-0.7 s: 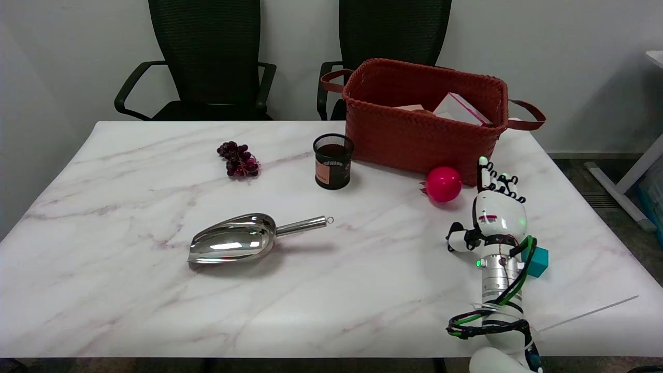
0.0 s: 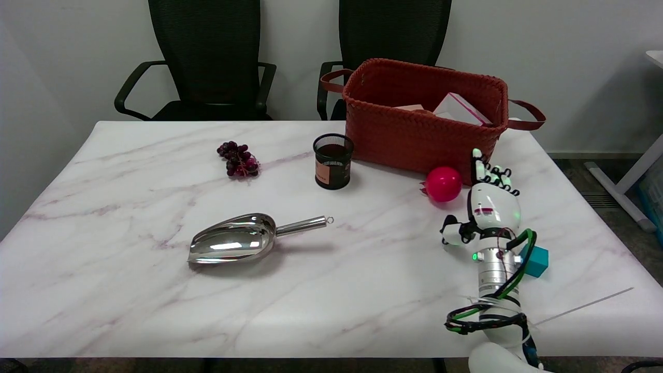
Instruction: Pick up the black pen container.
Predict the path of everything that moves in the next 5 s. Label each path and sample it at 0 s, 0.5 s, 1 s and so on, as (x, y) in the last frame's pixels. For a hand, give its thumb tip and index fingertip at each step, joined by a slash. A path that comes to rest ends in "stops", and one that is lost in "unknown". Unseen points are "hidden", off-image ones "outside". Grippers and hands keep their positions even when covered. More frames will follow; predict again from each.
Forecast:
five-fingered robot hand: (450, 218)/(477, 151) (411, 203)/(442, 140) (376, 193)/(412, 132) (346, 189)/(390, 129) (325, 191)/(375, 131) (320, 196)/(371, 137) (320, 190)/(371, 140) (318, 184)/(367, 140) (313, 180)/(359, 138) (307, 175)/(352, 136) (304, 174)/(348, 136)

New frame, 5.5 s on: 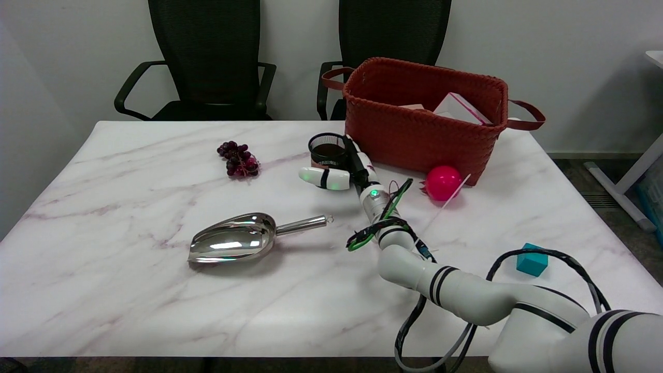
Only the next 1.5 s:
black mesh pen container: (328, 161) (323, 165) (318, 170) (314, 174)
five-fingered robot hand: (300, 173)/(344, 137) (296, 167)/(339, 137) (293, 164)/(322, 144) (290, 164)/(309, 150)

